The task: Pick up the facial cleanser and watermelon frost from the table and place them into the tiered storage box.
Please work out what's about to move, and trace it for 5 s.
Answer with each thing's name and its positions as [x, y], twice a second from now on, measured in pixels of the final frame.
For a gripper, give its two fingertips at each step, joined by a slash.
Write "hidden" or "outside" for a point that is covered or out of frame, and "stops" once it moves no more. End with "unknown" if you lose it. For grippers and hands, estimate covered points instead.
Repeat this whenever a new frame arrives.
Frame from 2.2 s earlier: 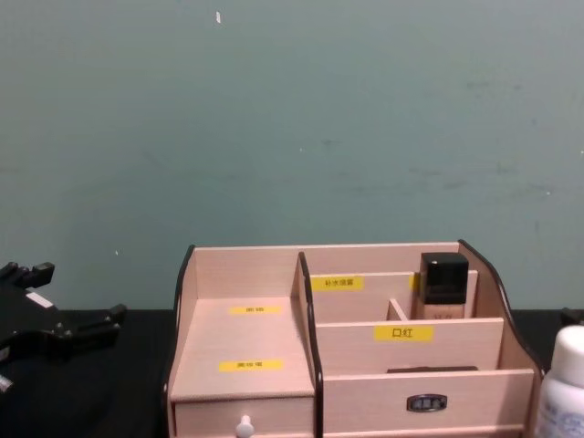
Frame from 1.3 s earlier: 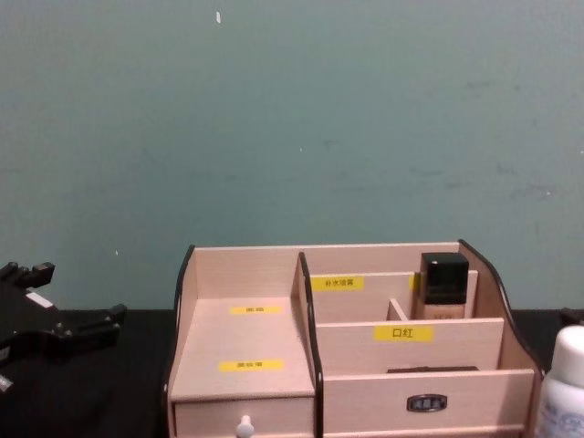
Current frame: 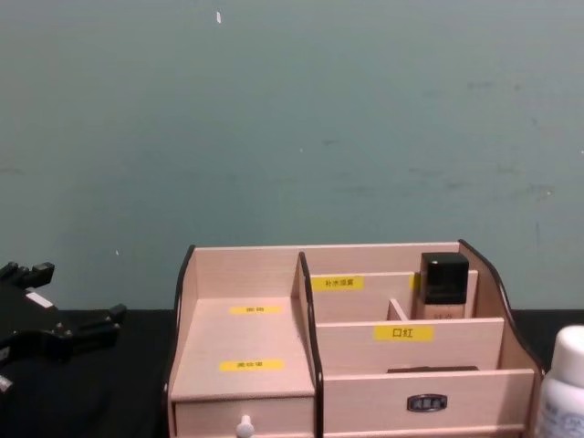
white spray bottle: [564, 427] [564, 427] [564, 427] [564, 427] [564, 427] [564, 427] [564, 427] [564, 427] [562, 430] [559, 433] [546, 398]
right gripper: outside outside outside outside [567, 436]/[582, 386] [540, 436]/[582, 384] [526, 436]/[582, 384] [524, 433]/[582, 382] [529, 428]/[582, 389] [533, 424]/[579, 398] [517, 387]/[567, 360]

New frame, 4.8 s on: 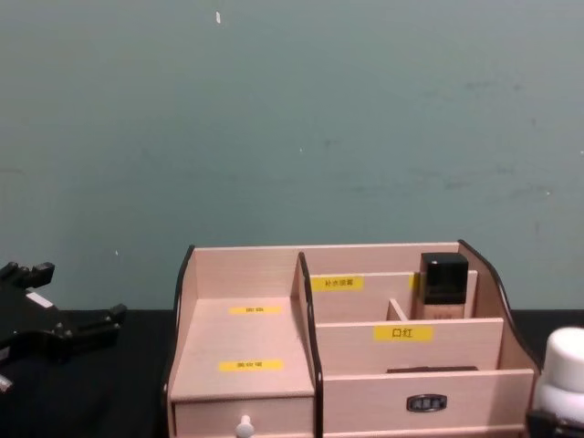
white spray bottle: [559, 433] [526, 344] [493, 254] [449, 228] [408, 220] [390, 222] [376, 227] [371, 241] [371, 262] [372, 278] [369, 285]
right gripper: [532, 423]/[579, 398] [495, 333]/[550, 303] [459, 242]/[521, 209] [415, 214]/[476, 185] [375, 206]/[432, 181] [359, 209]/[414, 186] [347, 215]/[399, 193] [342, 229]/[394, 208] [342, 248]/[392, 228] [343, 263]/[392, 242] [340, 269]/[393, 243]

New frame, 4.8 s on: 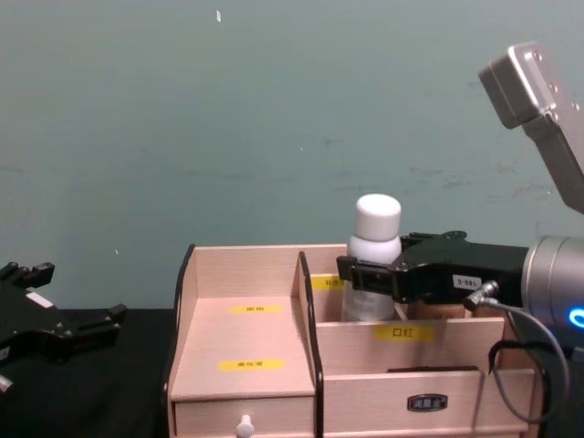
white spray bottle: [372, 282] [364, 288] stops
right gripper: [343, 267]/[392, 245] [335, 271]/[393, 240] [348, 246]/[407, 213] [406, 302]/[465, 247] [415, 436]/[472, 427] [453, 436]/[511, 433] [474, 436]/[533, 436] [435, 436]/[497, 429] [422, 436]/[487, 431] [413, 436]/[477, 435] [411, 436]/[471, 436]

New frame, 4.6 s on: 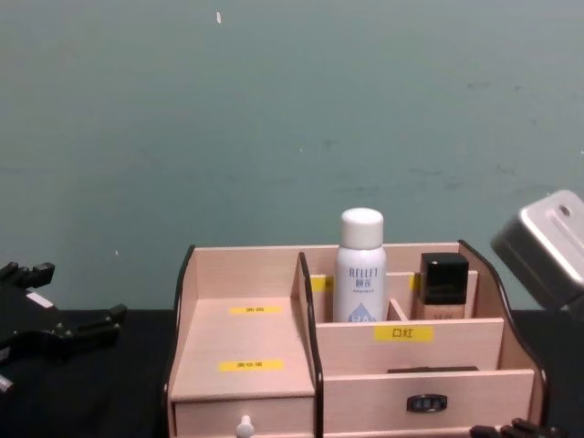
clear jar with blue lid: hidden hidden hidden hidden hidden [392, 419] [316, 372] [272, 330] [273, 297] [262, 303] [258, 310]
right gripper: [411, 436]/[474, 435] [411, 436]/[471, 436] [411, 436]/[467, 436] [411, 436]/[465, 436] [399, 436]/[456, 429] [356, 417]/[417, 393] [276, 364]/[343, 325] [229, 319]/[297, 273] [232, 286]/[294, 247] [221, 291]/[282, 254] [218, 298]/[278, 262]

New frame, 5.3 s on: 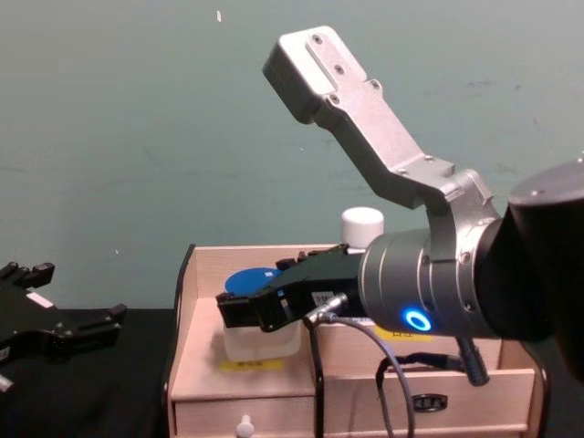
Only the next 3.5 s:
right gripper: [223, 303]/[282, 268] [227, 276]/[296, 236] [231, 250]/[310, 203] [388, 186]/[471, 140] [488, 198]/[556, 153] [536, 249]/[582, 207] stops

